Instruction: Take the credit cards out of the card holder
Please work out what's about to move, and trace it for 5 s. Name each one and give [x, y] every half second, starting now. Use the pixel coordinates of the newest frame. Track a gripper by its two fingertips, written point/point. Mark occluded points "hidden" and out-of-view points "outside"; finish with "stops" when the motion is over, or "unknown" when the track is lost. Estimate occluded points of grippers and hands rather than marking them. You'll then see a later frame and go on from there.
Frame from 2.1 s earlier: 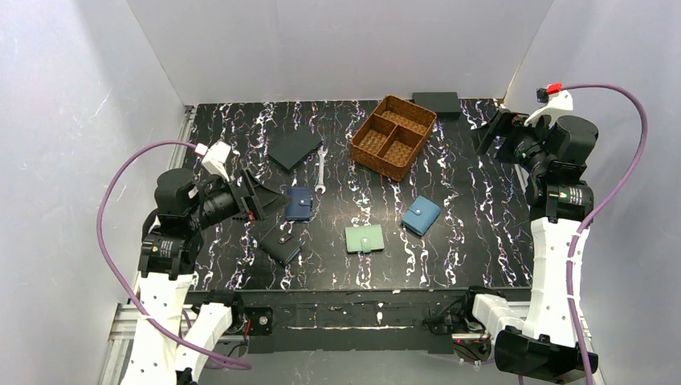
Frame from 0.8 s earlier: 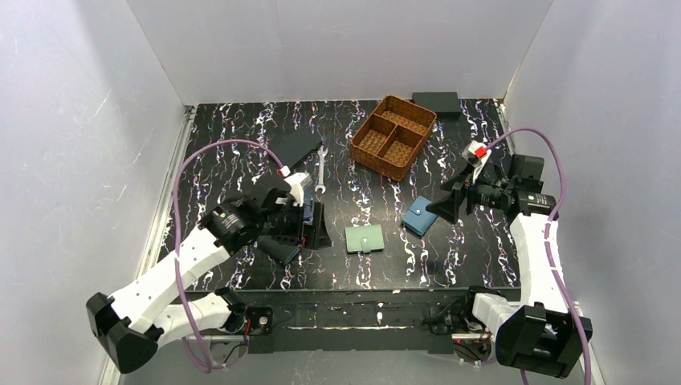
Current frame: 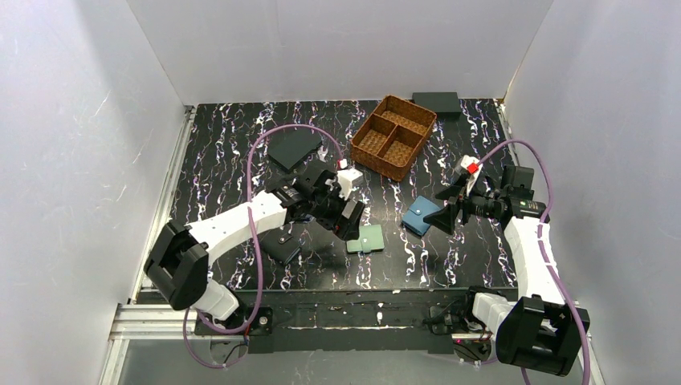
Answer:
robot's left gripper: [336, 221]/[358, 237] [344, 222]/[364, 237] [345, 227]/[365, 240] [345, 235]/[364, 247] [351, 228]/[367, 242] [351, 224]/[362, 235] [350, 229]/[359, 237] [350, 230]/[356, 235] [353, 235]/[354, 235] [353, 237]/[354, 237] [365, 237]/[365, 237]
robot's right gripper: [423, 217]/[435, 196] [425, 224]/[436, 201] [427, 225]/[439, 201] [427, 226]/[439, 203] [425, 228]/[436, 205] [425, 228]/[435, 205] [424, 228]/[435, 205] [424, 228]/[435, 205] [425, 228]/[435, 204] [420, 228]/[430, 207] [402, 237]/[407, 215]

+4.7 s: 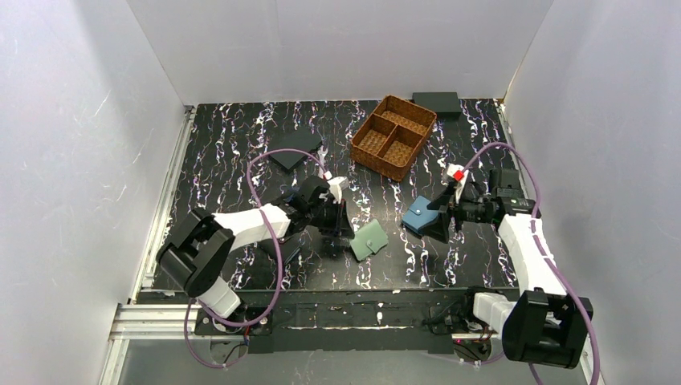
green card holder: [368, 241] [376, 243] [384, 244] [387, 245] [388, 244] [389, 246] [388, 252] [387, 255] [387, 257] [381, 250] [381, 229]
robot's left gripper: [353, 236]/[354, 236] [365, 238]/[366, 239] [371, 242]/[372, 243] [375, 242]/[376, 242] [371, 235]/[383, 246] [363, 230]/[375, 245] [370, 232]/[382, 247] [377, 237]/[387, 251] [384, 250]/[390, 256] [389, 253]/[390, 254] [374, 233]/[376, 233]
robot's right gripper: [417, 229]/[426, 207] [402, 237]/[407, 215] [399, 241]/[404, 217] [397, 246]/[398, 230] [398, 244]/[398, 242] [399, 241]/[398, 239] [396, 248]/[395, 246] [395, 250]/[394, 247] [395, 251]/[394, 249] [397, 253]/[395, 248] [403, 233]/[406, 207]

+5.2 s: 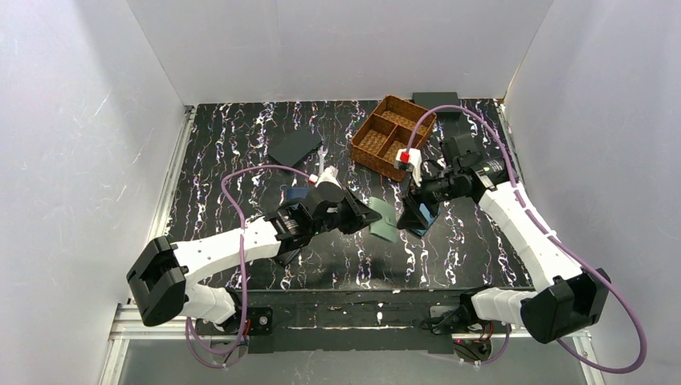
robot's right gripper: [396, 226]/[402, 206] [385, 228]/[389, 213] [380, 230]/[383, 220] [384, 223]/[384, 223] [394, 220]/[395, 220] [391, 238]/[398, 221] [395, 219]/[398, 208] [397, 221]/[396, 211] [397, 225]/[396, 214] [398, 230]/[394, 217] [397, 231]/[391, 219]

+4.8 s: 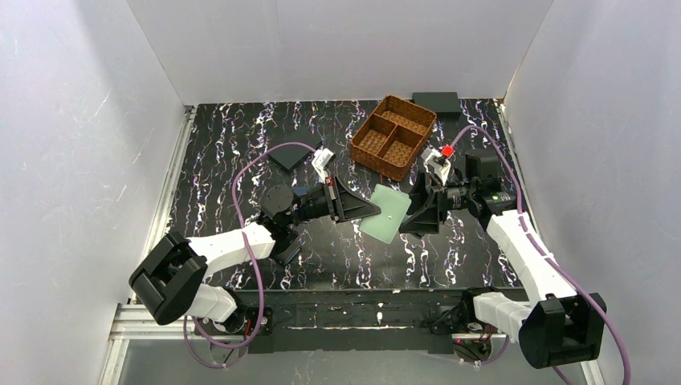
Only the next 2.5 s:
robot's left gripper: [381, 209]/[381, 209] [384, 209]/[384, 209] [377, 210]/[380, 210] [340, 206]/[361, 217] [366, 217]/[393, 234] [371, 214]/[377, 217]

